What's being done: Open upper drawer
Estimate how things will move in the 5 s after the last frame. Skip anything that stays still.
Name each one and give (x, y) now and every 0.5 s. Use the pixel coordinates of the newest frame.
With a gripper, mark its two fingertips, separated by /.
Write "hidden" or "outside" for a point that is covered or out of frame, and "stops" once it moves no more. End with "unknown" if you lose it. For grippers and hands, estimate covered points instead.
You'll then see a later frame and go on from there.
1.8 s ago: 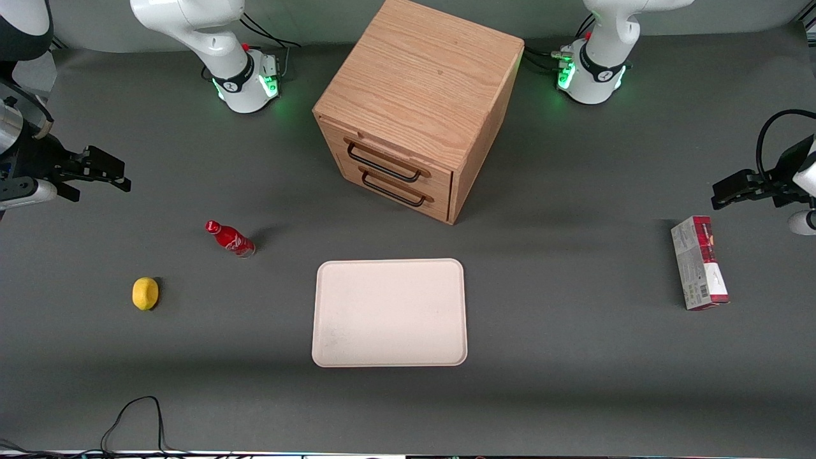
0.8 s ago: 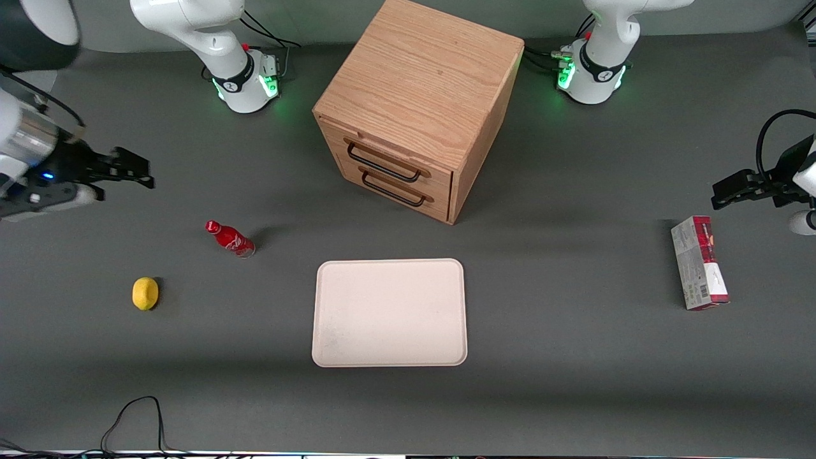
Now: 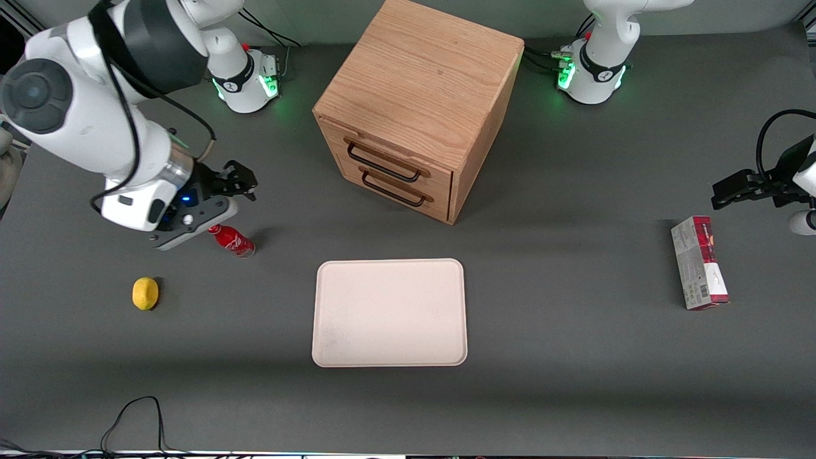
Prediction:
gripper: (208, 220)/(251, 197) (262, 208)/(299, 179) (302, 209)/(329, 172) (334, 205)/(356, 167) (354, 209)/(372, 171) (367, 206)/(383, 169) (372, 205)/(387, 168) (372, 205)/(386, 168) (371, 207)/(385, 170) (369, 211)/(382, 175) (362, 217)/(377, 181)

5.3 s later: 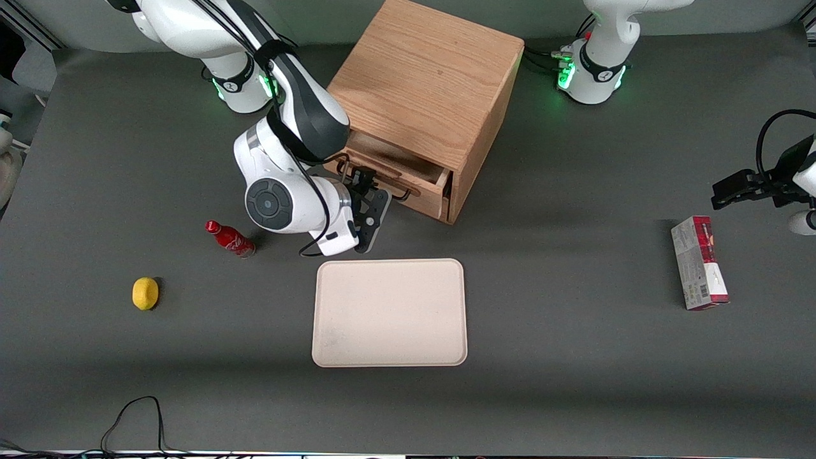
wooden upper drawer with black handle: (384, 167) (384, 167) (383, 169) (381, 175) (380, 178) (378, 181) (377, 184) (375, 187) (373, 191) (370, 195) (368, 198)
gripper: (359, 221)/(374, 184) (360, 222)/(374, 186) (360, 225)/(375, 189) (355, 241)/(371, 205) (351, 249)/(368, 213) (345, 255)/(363, 219) (343, 260)/(361, 224) (339, 265)/(358, 229) (334, 274)/(354, 238) (328, 280)/(348, 245) (323, 288)/(344, 254)

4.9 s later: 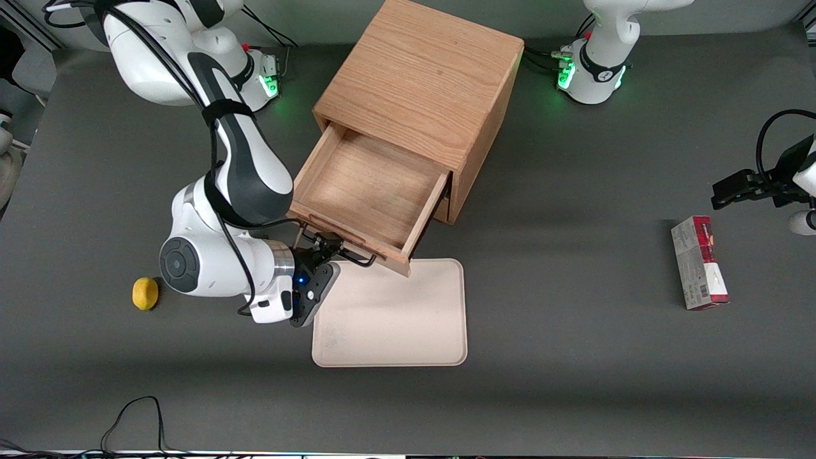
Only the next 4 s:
gripper: (324, 287)/(345, 252) (319, 294)/(341, 260) (313, 302)/(336, 269) (310, 305)/(333, 272) (306, 298)/(328, 263) (282, 286)/(304, 249) (209, 248)/(239, 210) (150, 196)/(192, 176) (119, 193)/(162, 180)

